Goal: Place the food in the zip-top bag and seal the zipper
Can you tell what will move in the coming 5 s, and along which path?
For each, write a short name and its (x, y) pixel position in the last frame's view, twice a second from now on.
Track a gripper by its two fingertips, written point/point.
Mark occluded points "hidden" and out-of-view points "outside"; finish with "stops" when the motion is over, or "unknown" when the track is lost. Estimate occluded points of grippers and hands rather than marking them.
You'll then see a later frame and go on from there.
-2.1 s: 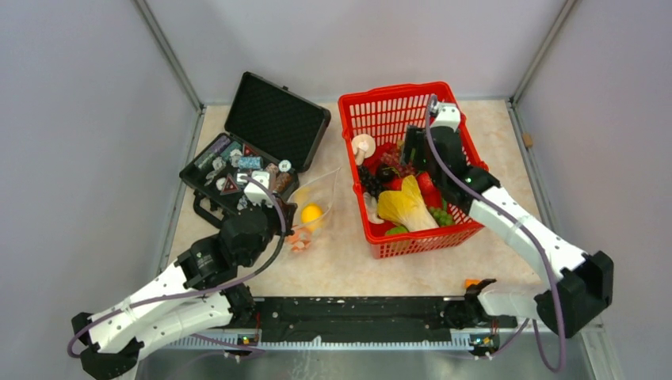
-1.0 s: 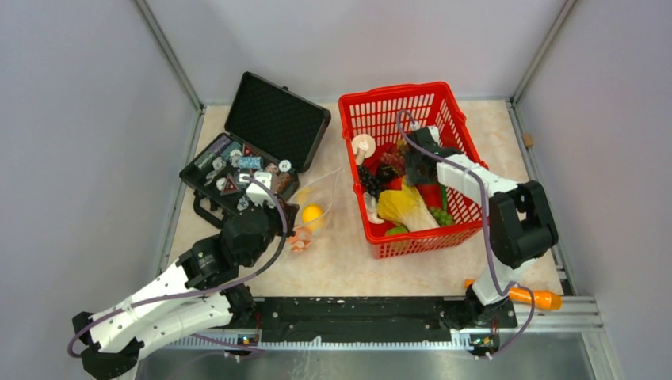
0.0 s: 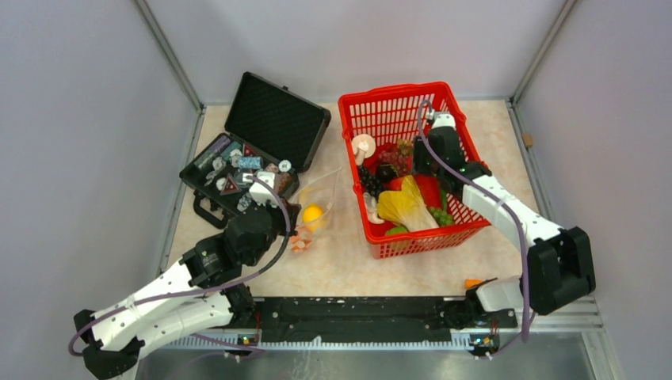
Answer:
red apple: hidden (403, 155) (377, 158) (333, 194) (322, 197) (316, 213) (311, 223) (310, 226) (310, 229) stops
robot's right gripper: (415, 161)/(431, 161) (404, 155)/(419, 155) (379, 162)/(390, 156) (335, 199)/(344, 188) (324, 199)/(334, 187) (319, 199)/(332, 184) (323, 196)/(337, 180) (382, 146)/(406, 141) (395, 154)/(415, 152) (381, 161)/(404, 157) (391, 161)/(393, 161)

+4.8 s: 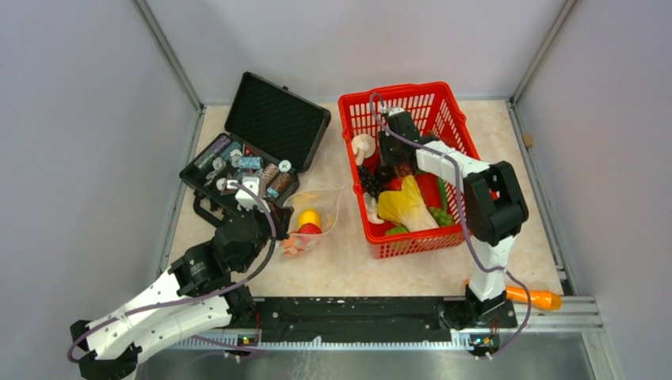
red tomato: (396, 185) (396, 184) (396, 184) (396, 184) (395, 184) (395, 182) (396, 180) (398, 177) (396, 173) (388, 191) (382, 212)
yellow napa cabbage: (405, 207) (405, 207) (405, 207) (405, 207) (405, 208) (406, 207) (409, 206) (408, 198) (402, 188) (400, 200) (398, 209)
robot's right gripper: (383, 160)/(392, 158) (397, 149)/(397, 149) (385, 153)/(406, 150) (395, 159)/(418, 158) (391, 176)/(410, 177) (400, 169)/(403, 169) (406, 159)/(411, 158) (399, 159)/(403, 156) (395, 154)/(399, 152) (381, 175)/(385, 173) (373, 200)/(378, 195)

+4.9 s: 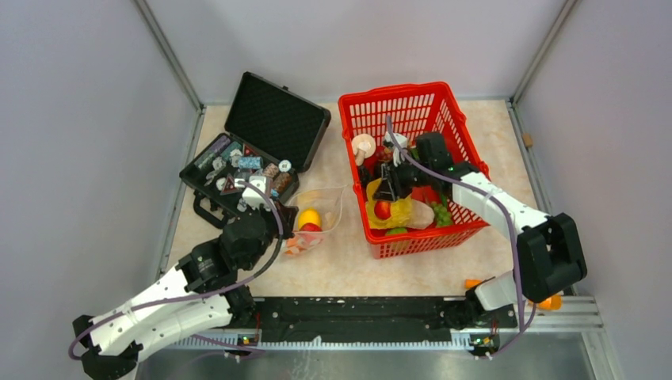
red tomato: (382, 209) (383, 221) (385, 226) (379, 213) (372, 195) (371, 191) (371, 190) (369, 191) (369, 187) stops
yellow napa cabbage: (398, 208) (399, 213) (400, 214) (400, 211) (401, 206) (401, 201) (400, 197) (403, 194) (404, 192) (403, 191) (404, 199)
robot's right gripper: (374, 197)/(378, 193) (372, 212)/(379, 207) (375, 218)/(383, 211) (372, 220)/(388, 208) (383, 187)/(406, 177) (369, 173)/(391, 164) (366, 162)/(377, 157) (358, 179)/(376, 168) (363, 174)/(365, 173) (387, 147)/(396, 144) (384, 183)/(400, 179)

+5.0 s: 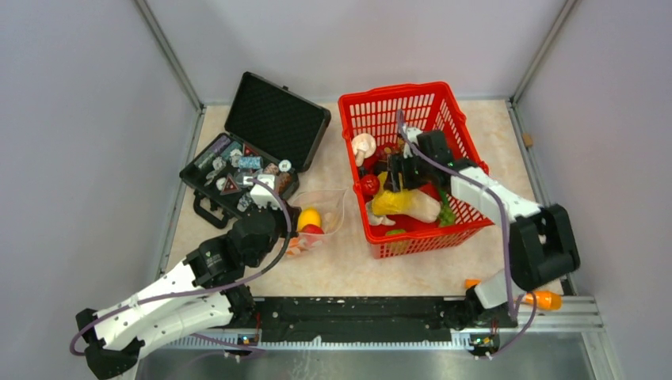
clear zip-top bag: (315, 220) (313, 219) (314, 219) (312, 219) (311, 218) (310, 217) (309, 217) (308, 217) (306, 216) stops
white mushroom: (362, 147) (362, 147) (362, 147) (361, 145) (372, 126) (365, 128) (329, 170) (319, 193) (312, 207) stops
robot's left gripper: (299, 209)/(299, 209) (300, 201)/(300, 201) (296, 200)/(296, 200) (293, 201)/(293, 201) (290, 201)/(290, 201) (293, 200)/(293, 200) (294, 196)/(294, 196) (290, 195)/(290, 195) (287, 193)/(287, 193) (278, 192)/(279, 192) (277, 192)/(278, 192)
robot's right gripper: (386, 186)/(401, 182) (403, 186)/(424, 180) (370, 146)/(389, 146) (363, 143)/(371, 145) (372, 131)/(377, 131) (385, 112)/(391, 111) (331, 168)/(335, 163) (322, 185)/(325, 179) (322, 182)/(335, 165) (389, 129)/(412, 127) (395, 147)/(420, 146)

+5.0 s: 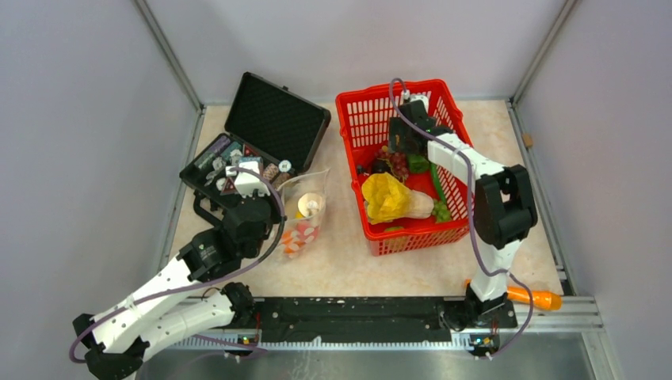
green bell pepper: (418, 160) (417, 160) (417, 164) (417, 166) (418, 169) (419, 170) (420, 172) (419, 158) (395, 146) (352, 168) (314, 186)
robot's right gripper: (396, 146)/(421, 146) (401, 150)/(423, 149) (407, 148)/(418, 148) (400, 146)/(424, 146) (404, 161)/(426, 159) (406, 162)/(431, 159) (410, 168)/(427, 166) (411, 153)/(430, 152) (394, 146)/(410, 145) (341, 176)/(350, 163) (311, 190)/(318, 175)

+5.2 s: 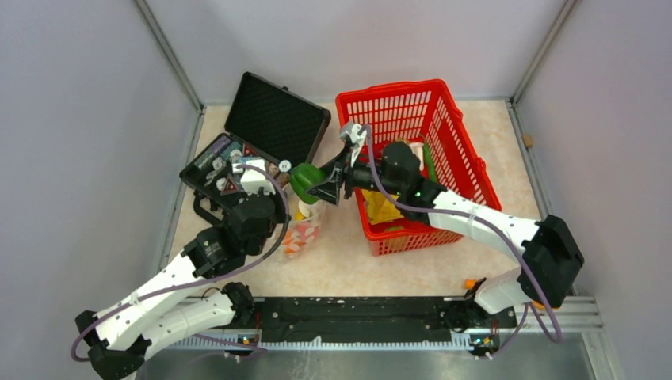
yellow napa cabbage: (395, 198) (395, 198) (395, 198) (395, 198) (395, 198) (395, 198) (395, 198) (395, 199) (397, 193) (405, 166) (411, 156)
green bell pepper: (308, 183) (308, 198) (303, 207) (296, 211) stops
robot's right gripper: (306, 188)/(313, 173) (309, 205)/(315, 189) (305, 212)/(312, 191) (316, 181)/(332, 163) (356, 154)/(380, 147) (394, 152)/(413, 151) (399, 159)/(427, 146) (395, 201)/(415, 181) (395, 192)/(403, 185) (410, 144)/(414, 143) (393, 157)/(414, 152)

